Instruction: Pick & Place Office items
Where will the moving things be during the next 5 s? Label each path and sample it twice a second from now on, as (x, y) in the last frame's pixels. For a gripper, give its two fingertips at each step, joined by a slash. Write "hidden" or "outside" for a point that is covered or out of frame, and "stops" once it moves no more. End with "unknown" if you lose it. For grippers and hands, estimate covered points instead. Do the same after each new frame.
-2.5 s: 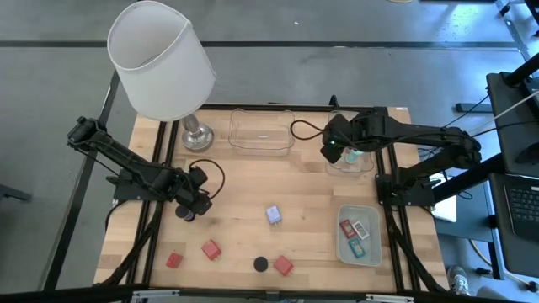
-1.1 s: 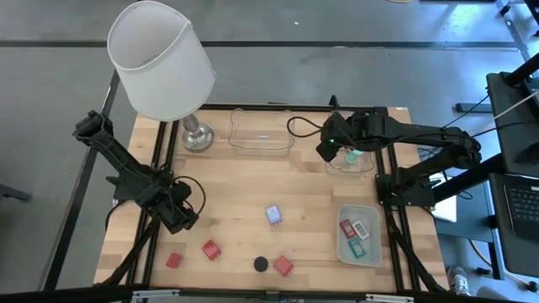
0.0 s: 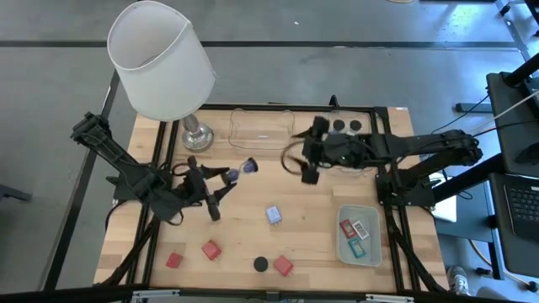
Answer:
purple hourglass timer: (241, 171) (256, 182) (267, 176) (267, 176) (267, 176) (267, 177) (267, 176) (267, 174) (268, 172) (279, 159) (319, 149)
robot's left gripper: (230, 169)/(236, 181) (247, 175)/(247, 193) (258, 169)/(258, 186) (258, 169)/(258, 186) (258, 169)/(258, 186) (259, 170)/(258, 186) (258, 170)/(258, 186) (259, 168)/(259, 185) (259, 168)/(258, 185) (244, 127)/(257, 147) (220, 113)/(240, 124)
robot's right gripper: (288, 155)/(293, 136) (278, 177)/(278, 155) (279, 187)/(276, 163) (279, 185)/(276, 166) (281, 191)/(276, 166) (280, 188)/(276, 167) (279, 190)/(274, 167) (278, 190)/(274, 168) (277, 185)/(274, 168) (278, 165)/(280, 151) (313, 153)/(320, 143)

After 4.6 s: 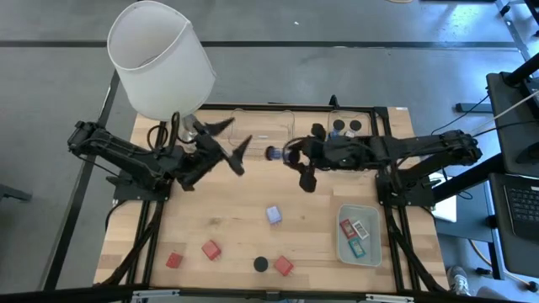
purple hourglass timer: (282, 155) (328, 147) (336, 140) hidden hidden hidden hidden hidden hidden hidden (333, 154)
robot's left gripper: (235, 119)/(252, 135) (220, 113)/(240, 124) (220, 113)/(241, 125) (220, 113)/(241, 125) (220, 113)/(241, 125) (220, 113)/(241, 125) (220, 113)/(241, 125) (220, 113)/(241, 125) (220, 113)/(241, 125) (220, 113)/(241, 125) (229, 116)/(247, 130)
robot's right gripper: (283, 161)/(287, 148) (322, 151)/(330, 142) (338, 147)/(347, 139) (337, 153)/(346, 146) (337, 155)/(346, 148) (333, 156)/(342, 150) (334, 155)/(342, 149) (330, 154)/(338, 148) (327, 154)/(338, 146) (332, 137)/(345, 127) (320, 143)/(333, 130)

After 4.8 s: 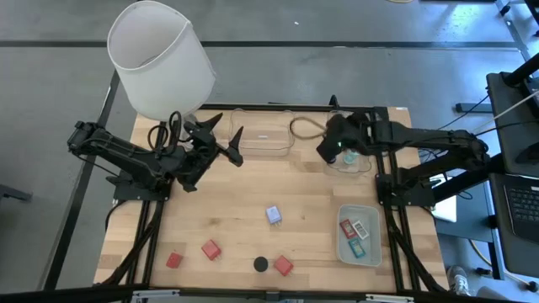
red wall charger: (211, 250) (211, 250) (211, 250) (211, 250) (211, 250) (211, 250) (211, 250) (232, 194) (253, 138) (256, 128) (255, 130)
robot's left gripper: (223, 114)/(243, 126) (228, 116)/(247, 131) (240, 123)/(255, 141) (242, 199)/(238, 218) (225, 232)/(215, 250) (219, 246)/(206, 261) (217, 247)/(208, 257) (236, 218)/(232, 229) (254, 131)/(261, 140) (249, 121)/(257, 127) (249, 122)/(257, 128)
robot's right gripper: (324, 136)/(337, 124) (318, 159)/(331, 146) (318, 169)/(331, 156) (318, 171)/(330, 159) (317, 168)/(330, 156) (316, 168)/(330, 157) (316, 168)/(329, 157) (316, 168)/(329, 156) (317, 164)/(330, 153) (317, 163)/(330, 151) (318, 156)/(332, 145)

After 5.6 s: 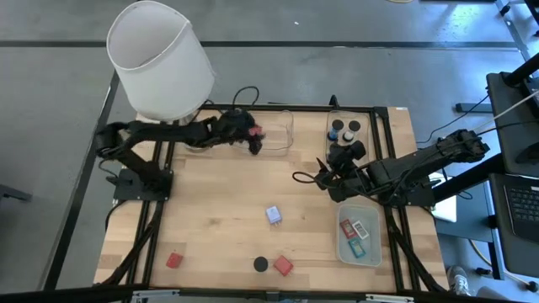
red wall charger: (174, 260) (174, 260) (174, 260) (174, 260) hidden hidden hidden (254, 150) (251, 136) hidden hidden
robot's left gripper: (258, 127)/(265, 136) (224, 221)/(221, 233) (179, 239)/(190, 246) (168, 250)/(181, 256) (166, 253)/(179, 260) (167, 257)/(173, 260) (220, 207)/(224, 211) (251, 142)/(255, 147) (248, 133)/(252, 136) (246, 132)/(252, 137) (251, 130)/(258, 136)
robot's right gripper: (317, 158)/(331, 146) (317, 159)/(331, 147) (317, 158)/(331, 146) (317, 158)/(331, 146) (317, 159)/(330, 147) (316, 159)/(330, 147) (316, 159)/(330, 147) (316, 159)/(329, 148) (316, 160)/(329, 148) (314, 160)/(327, 149) (308, 167)/(320, 155)

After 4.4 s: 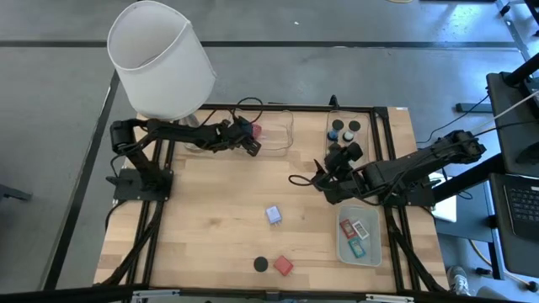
lavender wall charger: (274, 215) (274, 215) (274, 215) (274, 215) (274, 215) (274, 215) (274, 215) (274, 205) (274, 179) (280, 134) (270, 130)
robot's left gripper: (247, 133)/(252, 137) (248, 129)/(255, 134) (259, 160)/(262, 170) (255, 182)/(256, 193) (249, 184)/(251, 195) (248, 181)/(251, 192) (248, 179)/(251, 190) (248, 178)/(251, 189) (248, 177)/(251, 188) (246, 168)/(250, 179) (245, 163)/(250, 174)
robot's right gripper: (315, 159)/(328, 148) (312, 165)/(324, 153) (285, 181)/(295, 169) (275, 216)/(277, 199) (274, 221)/(273, 203) (273, 225)/(269, 204) (273, 226)/(269, 207) (272, 226)/(270, 210) (266, 200)/(267, 184) (270, 140)/(279, 130) (263, 134)/(271, 124)

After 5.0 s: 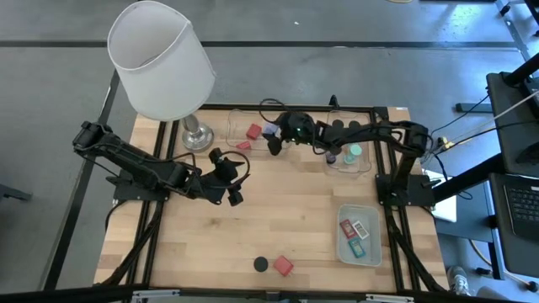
lavender wall charger: (270, 130) (268, 133) (266, 136) (264, 140) stops
robot's left gripper: (245, 163)/(250, 174) (245, 165)/(249, 176) (243, 165)/(248, 176) (243, 165)/(248, 176) (243, 165)/(248, 176) (243, 165)/(248, 176) (243, 168)/(247, 178) (246, 178)/(249, 189) (246, 177)/(249, 188) (245, 185)/(247, 196) (243, 192)/(245, 204)
robot's right gripper: (263, 134)/(271, 124) (260, 137)/(268, 127) (260, 139)/(268, 128) (261, 142)/(263, 128) (260, 142)/(263, 127) (262, 140)/(267, 124) (279, 154)/(285, 139) (286, 202)/(292, 185) (284, 244)/(291, 227) (276, 262)/(286, 243) (274, 275)/(281, 252)

